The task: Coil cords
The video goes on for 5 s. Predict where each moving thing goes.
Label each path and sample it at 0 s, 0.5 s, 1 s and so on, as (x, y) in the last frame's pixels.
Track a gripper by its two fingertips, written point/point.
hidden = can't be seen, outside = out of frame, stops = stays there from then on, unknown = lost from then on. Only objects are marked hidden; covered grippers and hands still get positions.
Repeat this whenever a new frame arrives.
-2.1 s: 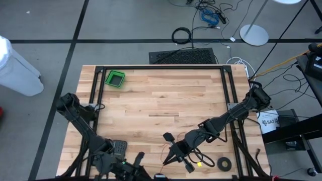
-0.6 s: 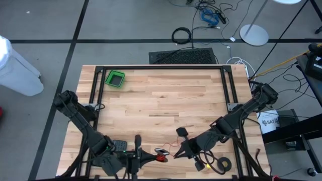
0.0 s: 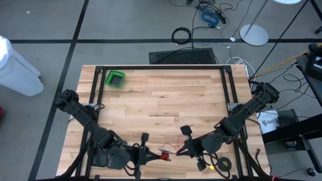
spool of red wire: (165, 155) (167, 154) (164, 151) (160, 148) (159, 143) (158, 140) (158, 140) (158, 143) (159, 150) (160, 156) (165, 160)
thin red wire: (173, 145) (173, 146) (172, 149) (172, 152) (172, 149) (173, 148) (173, 148) (174, 149) (174, 151) stops
robot's left gripper: (159, 158)/(159, 158) (161, 157)/(161, 157) (160, 159)/(159, 159) (155, 151)/(155, 151) (154, 144)/(154, 144) (154, 142)/(154, 142) (154, 142)/(154, 143) (152, 144)/(152, 144) (152, 144)/(152, 144) (155, 157)/(155, 158) (159, 161)/(159, 161)
robot's right gripper: (177, 155)/(177, 155) (176, 153)/(176, 153) (174, 152)/(174, 151) (177, 146)/(176, 142) (174, 147)/(173, 142) (172, 150)/(171, 145) (173, 150)/(173, 147) (177, 147)/(177, 147) (179, 153)/(179, 153) (175, 149)/(175, 149) (172, 148)/(172, 148)

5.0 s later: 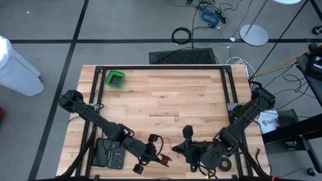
spool of red wire: (165, 160) (167, 168) (166, 171) (167, 173) (167, 175) (168, 177) (166, 178) (165, 179) hidden hidden (165, 180)
thin red wire: (173, 153) (170, 153) (169, 156) (167, 157) (165, 158) (164, 159) (163, 160) stops
robot's left gripper: (159, 161)/(159, 161) (160, 168)/(160, 168) (160, 171)/(160, 171) (159, 173)/(159, 173) (162, 172)/(162, 172) (162, 177)/(162, 177) outside outside outside outside outside
robot's right gripper: (172, 148)/(172, 148) (170, 151)/(170, 151) (167, 151)/(167, 151) (167, 155)/(167, 155) (163, 154)/(163, 154) (162, 153)/(162, 153) (165, 160)/(165, 160) (167, 164)/(167, 164) (165, 168)/(165, 168) (165, 172)/(165, 172) (162, 169)/(162, 169)

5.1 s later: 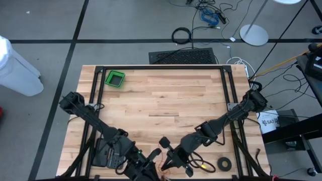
spool of red wire: (165, 180) (167, 169) (169, 158) (165, 140) (161, 120) (158, 109) (156, 112) (155, 116) (156, 126) (161, 138) (166, 154)
thin red wire: (162, 162) (163, 160) (163, 159) (165, 154) (167, 148) (168, 145) (169, 145) (170, 146) (172, 141) (176, 138) (176, 139)
robot's left gripper: outside (156, 180)/(156, 180) (162, 163)/(162, 164) (159, 132)/(159, 133) (157, 115)/(157, 115) (154, 112)/(154, 112) (154, 112)/(154, 112) (151, 115)/(151, 115) (150, 125)/(150, 126) (156, 138)/(156, 138) (162, 156)/(162, 156)
robot's right gripper: (161, 168)/(161, 168) (158, 157)/(158, 157) (160, 149)/(160, 149) (163, 137)/(163, 137) (169, 135)/(169, 135) (169, 132)/(169, 132) (173, 130)/(173, 130) (177, 133)/(177, 133) (180, 123)/(180, 123) (178, 124)/(178, 124) (176, 130)/(176, 130)

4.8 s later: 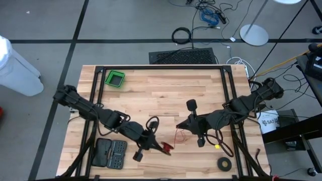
spool of red wire: (167, 148) (165, 162) (165, 170) (164, 173) (163, 175) (165, 173) (169, 169) (168, 172) (167, 176) (167, 176) (171, 165)
thin red wire: (177, 137) (174, 141) (170, 145) (167, 149) (169, 151) (171, 148) (175, 147) (169, 146) (163, 144) (159, 145) (161, 151)
robot's left gripper: (161, 149)/(161, 149) (160, 165)/(160, 165) (159, 170)/(159, 171) (158, 173)/(158, 173) (157, 174)/(156, 174) (158, 175)/(158, 175) (161, 170)/(161, 170) (162, 171)/(162, 171) (162, 177)/(162, 177) (161, 179)/(161, 179) (165, 175)/(165, 175)
robot's right gripper: (177, 126)/(177, 126) (174, 132)/(174, 132) (168, 130)/(168, 130) (161, 140)/(161, 140) (163, 144)/(163, 144) (164, 136)/(164, 136) (171, 136)/(171, 136) (166, 131)/(166, 131) (165, 121)/(164, 118) (174, 97)/(173, 93) (185, 120)/(184, 116)

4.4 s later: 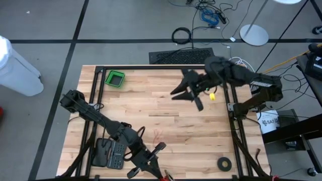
spool of red wire: (167, 178) (170, 167) (174, 156) (176, 147) (176, 142) (174, 144) (175, 140) (175, 139) (175, 138) (175, 136) (176, 133)
thin red wire: (159, 143) (161, 150) (163, 157) stops
robot's left gripper: (161, 179)/(161, 179) (163, 177)/(163, 177) (168, 159)/(168, 160) (170, 149)/(170, 149) (170, 146)/(170, 146) (170, 146)/(170, 146) (170, 143)/(170, 143) (170, 143)/(170, 143) (170, 142)/(170, 142) (171, 138)/(171, 142) (170, 136)/(170, 143)
robot's right gripper: (171, 101)/(170, 97) (185, 112)/(184, 109) (184, 132)/(183, 128) (185, 133)/(184, 130) (186, 139)/(184, 133) (180, 140)/(178, 134) (183, 142)/(181, 136) (182, 139)/(180, 133) (180, 135)/(180, 135) (179, 132)/(179, 132) (179, 131)/(179, 131)

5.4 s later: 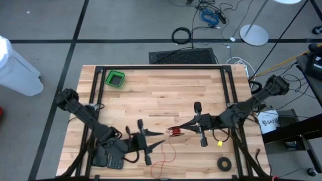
spool of red wire: (176, 131) (181, 127) (187, 122) (189, 120) (190, 120) (190, 120) (190, 121) (192, 119) (197, 111) (196, 108) (196, 104)
thin red wire: (165, 158) (165, 157) (166, 156) (166, 156) (167, 156) (167, 156) (167, 156) (166, 153) (165, 145) (168, 142) (171, 139)
robot's left gripper: (164, 134)/(165, 140) (166, 128)/(169, 134) (168, 131)/(171, 138) (171, 127)/(175, 135) (174, 130)/(178, 139) (179, 135)/(182, 144) (178, 129)/(182, 137) (162, 116)/(167, 125) (159, 100)/(162, 107) (172, 100)/(174, 108) (174, 100)/(176, 108)
robot's right gripper: (180, 127)/(180, 127) (187, 123)/(187, 123) (192, 118)/(192, 118) (194, 116)/(194, 116) (194, 117)/(194, 117) (194, 117)/(194, 117) (194, 117)/(194, 117) (195, 116)/(195, 116) (203, 105)/(203, 105) (201, 99)/(201, 99) (200, 100)/(200, 100)

